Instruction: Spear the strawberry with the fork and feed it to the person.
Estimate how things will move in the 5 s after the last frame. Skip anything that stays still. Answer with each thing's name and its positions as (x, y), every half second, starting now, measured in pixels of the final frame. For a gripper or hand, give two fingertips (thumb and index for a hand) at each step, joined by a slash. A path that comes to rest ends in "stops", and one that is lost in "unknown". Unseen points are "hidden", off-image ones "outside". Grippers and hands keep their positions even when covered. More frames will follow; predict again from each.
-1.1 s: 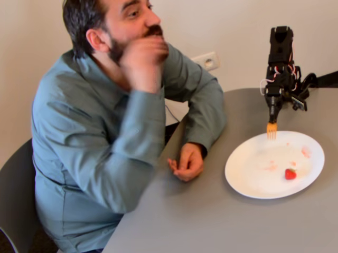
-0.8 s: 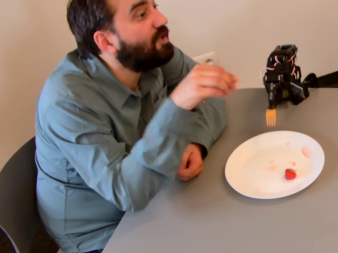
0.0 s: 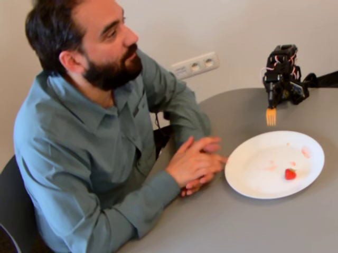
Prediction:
red strawberry: (290, 174) (290, 174) (290, 174) (290, 174) (290, 174) (290, 174) (290, 174) (291, 172) (297, 171) (300, 172) (300, 168)
white plate: (275, 165) (275, 165) (275, 165) (275, 165) (275, 165) (275, 165) (275, 165) (276, 165) (280, 165) (283, 167) (283, 167)
small orange fork: (271, 117) (279, 110) (295, 139) (292, 154) (289, 160) (286, 163) (284, 165) (285, 163) (292, 162) (295, 166) (294, 163)
black robot gripper: (269, 109)/(274, 109) (276, 102)/(281, 102) (292, 131)/(296, 130) (289, 147)/(294, 146) (286, 152)/(291, 151) (284, 155)/(288, 154) (281, 158)/(286, 157) (282, 155)/(286, 155) (289, 155)/(293, 154) (292, 159)/(296, 158) (292, 156)/(296, 156)
human hand on the left: (192, 138)/(227, 160) (194, 140)/(206, 164) (189, 143)/(208, 164) stops
human hand on the right: (205, 148)/(220, 140) (199, 159)/(180, 187) (200, 162)/(178, 189) stops

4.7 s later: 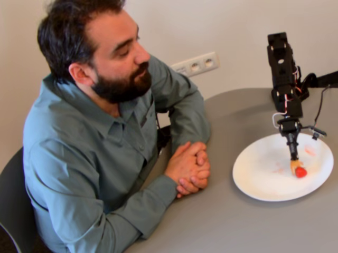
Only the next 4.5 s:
red strawberry: (301, 172) (299, 164) (278, 132) (240, 117) (202, 101) (183, 93) hidden hidden hidden hidden
small orange fork: (296, 168) (294, 160) (273, 126) (237, 110) (201, 93) (185, 85) (178, 81) (172, 89) (271, 67) (263, 119)
black robot gripper: (293, 160)/(297, 160) (291, 154)/(295, 153) (270, 119)/(275, 119) (238, 102)/(242, 104) (206, 86)/(209, 89) (190, 77)/(193, 81) (183, 73)/(187, 77) (178, 80)/(182, 84) (269, 59)/(274, 59) (262, 110)/(267, 111)
second person's hand: outside outside outside outside (333, 57)/(336, 67) (326, 49)/(330, 60) (316, 53)/(319, 64) (329, 64)/(333, 77) outside outside

